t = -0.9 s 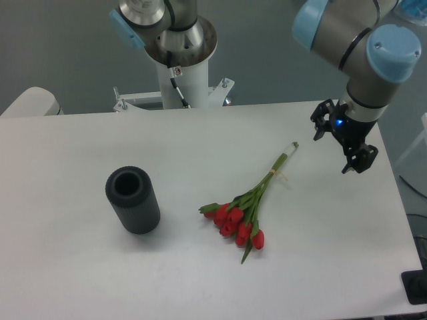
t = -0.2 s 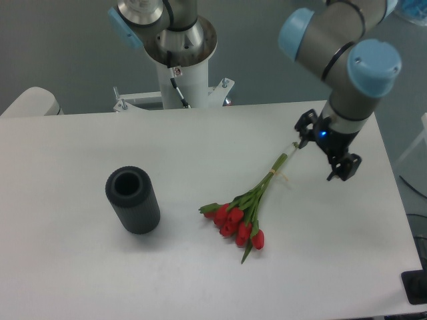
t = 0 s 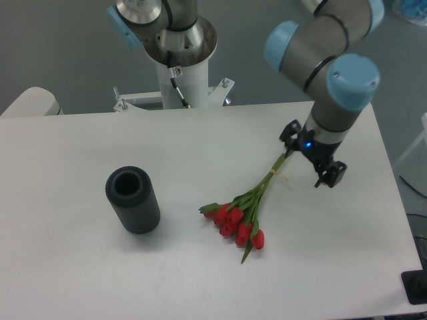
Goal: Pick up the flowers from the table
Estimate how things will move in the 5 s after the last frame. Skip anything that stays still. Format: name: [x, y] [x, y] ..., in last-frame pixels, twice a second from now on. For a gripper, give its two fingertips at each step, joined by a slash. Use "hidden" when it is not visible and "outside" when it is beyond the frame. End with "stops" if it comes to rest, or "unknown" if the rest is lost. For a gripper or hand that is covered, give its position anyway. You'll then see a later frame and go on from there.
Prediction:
bunch of red tulips: [246, 207] [246, 207] [246, 207] [246, 207] [246, 207] [246, 207] [245, 206] [242, 204] [243, 204] [242, 207] [230, 214]
gripper: [316, 182]/[288, 155] [299, 192]/[271, 168] [285, 188]/[255, 170] [273, 195]/[243, 179] [271, 197]/[241, 181] [263, 205]/[234, 189] [262, 205]/[234, 189] [257, 203]/[242, 195] [256, 203]/[246, 197] [256, 202]/[249, 197] [249, 214]/[241, 209]

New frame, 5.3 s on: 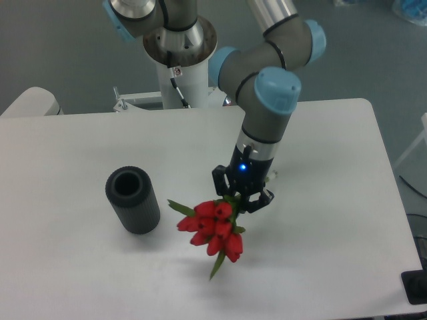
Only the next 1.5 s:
bunch of red tulips: [223, 217] [201, 209] [200, 198] [206, 192]
gripper: [238, 217]/[228, 212] [210, 214]/[200, 207] [209, 203]/[198, 196] [216, 199]/[205, 193]

